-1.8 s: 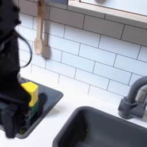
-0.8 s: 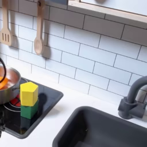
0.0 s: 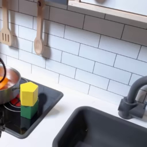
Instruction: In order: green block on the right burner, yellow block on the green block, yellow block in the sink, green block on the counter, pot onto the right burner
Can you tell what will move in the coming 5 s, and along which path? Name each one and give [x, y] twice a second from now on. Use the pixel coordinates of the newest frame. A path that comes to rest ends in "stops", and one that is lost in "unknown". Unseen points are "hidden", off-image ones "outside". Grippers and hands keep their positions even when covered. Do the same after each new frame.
gripper: outside outside outside outside outside outside outside [6, 65] [10, 60] [13, 48] [18, 35]

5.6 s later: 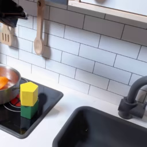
gripper: [12, 20] [12, 4] outside outside outside outside outside outside outside outside outside

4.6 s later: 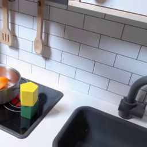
gripper: outside [12, 1] [12, 26] [8, 59] outside outside outside outside outside outside outside

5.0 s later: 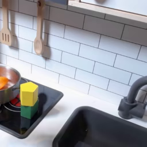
yellow pentagonal block: [29, 94] [29, 94] [29, 94] [29, 94] [29, 94] [29, 94] [29, 94] [31, 95] [32, 97] [43, 113] hidden
gripper: outside outside outside outside outside outside outside [3, 86] [9, 90] [10, 90] [10, 90]

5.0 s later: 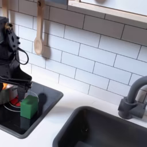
green block: [29, 107] [29, 107] [29, 107] [29, 107] [31, 105] [31, 104] [29, 103] [28, 102] [26, 102] stops
gripper: [10, 90] [19, 89] [20, 92] [21, 97] [27, 98] [29, 98] [28, 99] [26, 86] [23, 78] [26, 90] [26, 91]

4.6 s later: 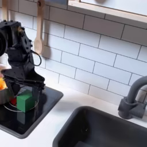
green block: [26, 101] [26, 101] [26, 101] [26, 101] [26, 101] [25, 101] [25, 101] [29, 99] [37, 98] [40, 104] [39, 114]
gripper: [26, 91] [26, 91] [26, 91] [26, 91] [24, 97] [23, 99] [22, 99] [26, 97] [35, 92] [39, 103] [37, 110]

